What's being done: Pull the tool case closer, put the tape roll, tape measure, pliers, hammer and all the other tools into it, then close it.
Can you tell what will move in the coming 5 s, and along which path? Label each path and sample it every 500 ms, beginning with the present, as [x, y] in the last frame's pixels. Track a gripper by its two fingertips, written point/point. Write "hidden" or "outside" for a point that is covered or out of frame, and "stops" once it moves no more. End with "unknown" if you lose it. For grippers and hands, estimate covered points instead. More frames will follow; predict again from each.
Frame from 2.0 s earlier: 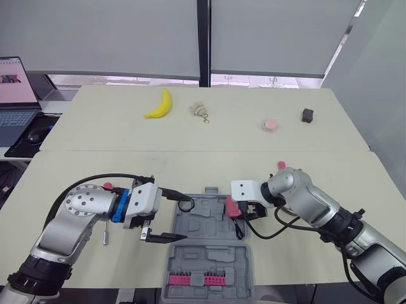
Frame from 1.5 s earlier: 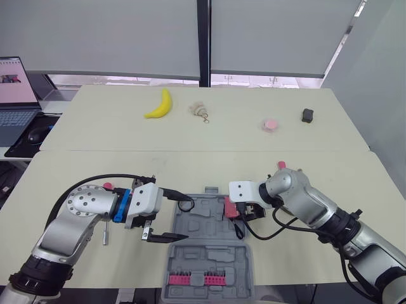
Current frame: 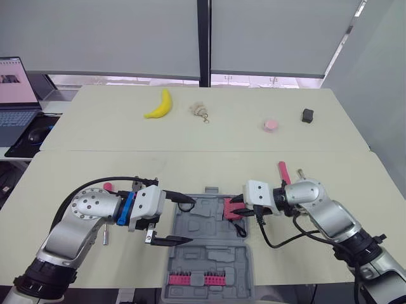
left gripper: [196, 202]/[193, 239] [194, 199]/[191, 236] [191, 196]/[190, 233] [163, 201]/[167, 233] [118, 213]/[131, 235] [73, 225]/[94, 238] [50, 224]/[74, 235] [53, 224]/[76, 235] [81, 216]/[106, 220] [110, 206]/[129, 208] [128, 200]/[142, 200]
right gripper: [230, 201]/[230, 212] [230, 200]/[230, 211] [230, 200]/[229, 210] [254, 201]/[250, 213] [294, 201]/[286, 220] [335, 202]/[321, 226] [350, 199]/[337, 226] [336, 193]/[327, 223] [276, 172]/[274, 209] [262, 178]/[262, 215] [253, 182]/[254, 220]

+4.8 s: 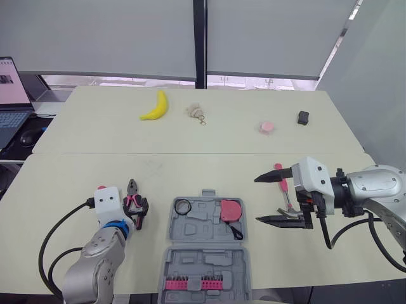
pink and black pliers: [134, 206] [133, 206] [146, 182] [158, 158] [191, 163] [216, 183] [213, 195] [210, 200] [210, 201] stops
left gripper: [127, 200]/[143, 200] [129, 200]/[139, 199] [144, 176]/[153, 179] [158, 152]/[168, 159] [196, 156]/[201, 168] [223, 176]/[222, 190] [218, 187]/[216, 201] [215, 192]/[214, 206] [211, 191]/[209, 208] [201, 186]/[198, 212] [190, 184]/[186, 217]
right gripper: [254, 181]/[255, 219] [251, 183]/[253, 221] [256, 182]/[255, 219] [261, 181]/[258, 216] [278, 186]/[269, 220] [284, 197]/[271, 231] [251, 187]/[241, 219] [233, 187]/[226, 219] [225, 189]/[219, 216] [226, 192]/[223, 211] [227, 197]/[225, 209]

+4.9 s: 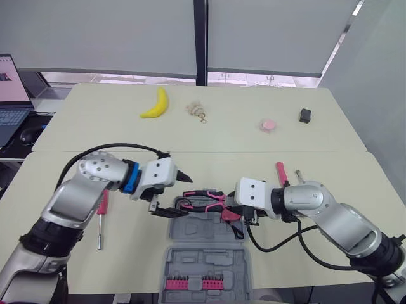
pink and black pliers: [211, 201] [207, 212] [203, 222] [200, 226] [199, 227] [199, 227] [199, 227] [199, 227] [199, 227] [199, 227] [201, 224]
left gripper: [193, 182]/[189, 214] [180, 194]/[174, 229] [167, 207]/[159, 244] [163, 211]/[155, 249] [165, 210]/[157, 247] [165, 209]/[158, 246] [165, 208]/[160, 246] [166, 218]/[161, 245] [166, 229]/[164, 244] [166, 241]/[166, 243] [174, 236]/[172, 238]
right gripper: [228, 195]/[226, 207] [222, 206]/[221, 217] [217, 217]/[216, 227] [212, 221]/[211, 229] [207, 221]/[206, 227] [198, 217]/[197, 221] [194, 219]/[194, 222] [209, 226]/[208, 229] [227, 234]/[226, 237] [245, 243]/[244, 245] [242, 238]/[242, 240]

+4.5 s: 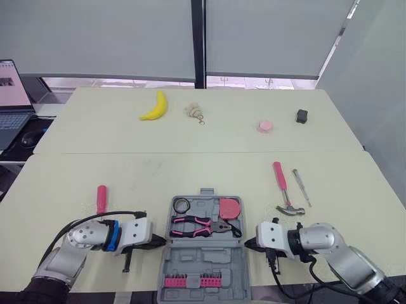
pink tape measure: [230, 208] [231, 206] [230, 200] [228, 192] stops
pink and black pliers: [199, 227] [201, 224] [201, 216] [201, 208] stops
grey tool case: [205, 250] [206, 247] [207, 239] [207, 229] [207, 226] [205, 226] stops
black tape roll: [181, 205] [184, 203] [184, 197] [184, 190] stops
left gripper: [166, 241]/[166, 243] [174, 236]/[172, 238] [176, 229]/[174, 231] [177, 221]/[175, 223] [176, 218]/[174, 219] [175, 217]/[173, 219] [167, 213]/[165, 215] [147, 202]/[147, 205] [120, 194]/[123, 198] [71, 191]/[88, 205] [68, 189]/[90, 206]
right gripper: [245, 243]/[244, 245] [242, 238]/[242, 240] [240, 229]/[240, 231] [239, 219]/[239, 221] [238, 216]/[238, 218] [236, 217]/[236, 219] [244, 216]/[244, 218] [266, 212]/[266, 214] [295, 207]/[293, 212] [342, 199]/[333, 215] [348, 195]/[336, 218]

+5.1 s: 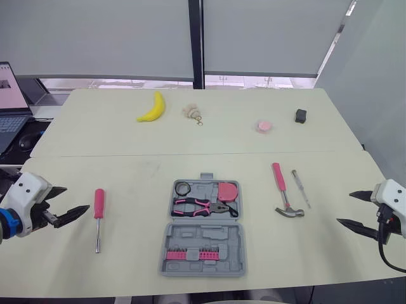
clear tester screwdriver: [301, 188] [301, 188] [301, 188] [301, 188] [301, 188] [301, 188] [301, 188] [301, 188] [295, 183] [277, 186] [242, 203]
left gripper: [67, 189]/[90, 206] [46, 195]/[73, 209] [32, 210]/[61, 222] [71, 203]/[93, 221] [110, 195]/[125, 221] [166, 185]/[171, 219] [188, 185]/[189, 221] [198, 184]/[199, 223] [195, 185]/[195, 225] [185, 193]/[184, 232] [168, 208]/[165, 247]
right gripper: [349, 194]/[336, 219] [351, 191]/[338, 216] [357, 197]/[343, 221] [352, 196]/[336, 219] [346, 194]/[328, 216] [332, 183]/[310, 197] [312, 180]/[294, 187] [305, 184]/[298, 187] [298, 181]/[294, 184] [279, 185]/[276, 189] [243, 202]/[241, 206]

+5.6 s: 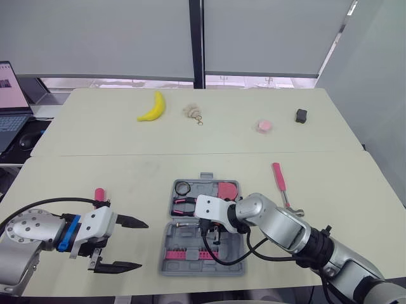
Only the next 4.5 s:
left gripper: [149, 227]/[143, 265] [150, 227]/[143, 266] [150, 227]/[144, 266] [153, 225]/[147, 264] [154, 225]/[148, 263] [154, 225]/[148, 263] [129, 205]/[138, 234] [91, 215]/[107, 234] [52, 225]/[76, 234] [31, 229]/[59, 233]
right gripper: [200, 222]/[199, 227] [199, 225]/[199, 230] [199, 227]/[198, 232] [189, 220]/[189, 227] [193, 229]/[193, 232] [194, 225]/[193, 229] [239, 206]/[239, 208] [288, 205]/[280, 214] [337, 205]/[320, 220] [366, 203]/[344, 222]

